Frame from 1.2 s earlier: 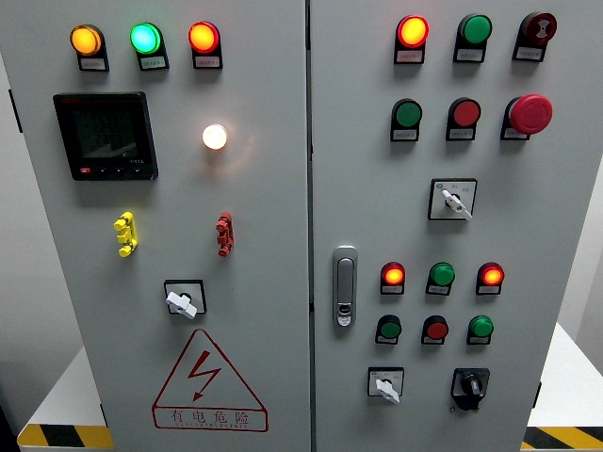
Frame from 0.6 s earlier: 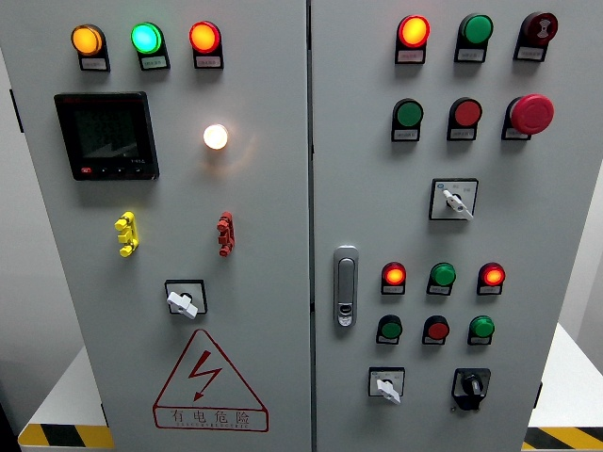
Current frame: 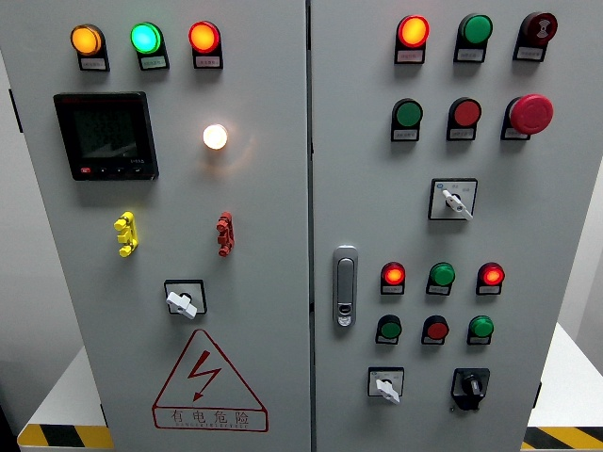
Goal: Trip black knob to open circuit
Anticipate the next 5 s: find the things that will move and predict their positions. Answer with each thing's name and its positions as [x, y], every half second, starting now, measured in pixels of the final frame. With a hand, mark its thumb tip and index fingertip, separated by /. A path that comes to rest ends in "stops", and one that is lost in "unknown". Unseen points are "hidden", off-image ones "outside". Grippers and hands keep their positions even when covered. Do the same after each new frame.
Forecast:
right robot hand: outside outside outside outside outside outside outside [508, 450]/[511, 425] [500, 449]/[503, 413] [491, 438]/[494, 404] [483, 435]/[483, 401]

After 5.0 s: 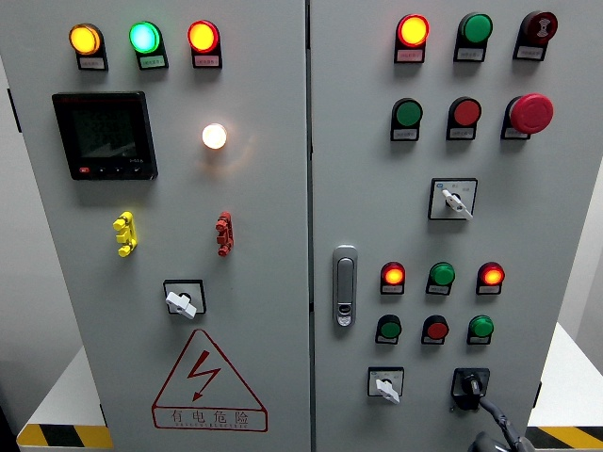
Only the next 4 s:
right robot hand: [482, 435]/[482, 401] [474, 436]/[479, 403] [467, 437]/[473, 405] [463, 436]/[468, 405] [462, 434]/[468, 404] [472, 434]/[477, 403] [488, 441]/[489, 409] [494, 450]/[493, 427] [497, 450]/[496, 442]

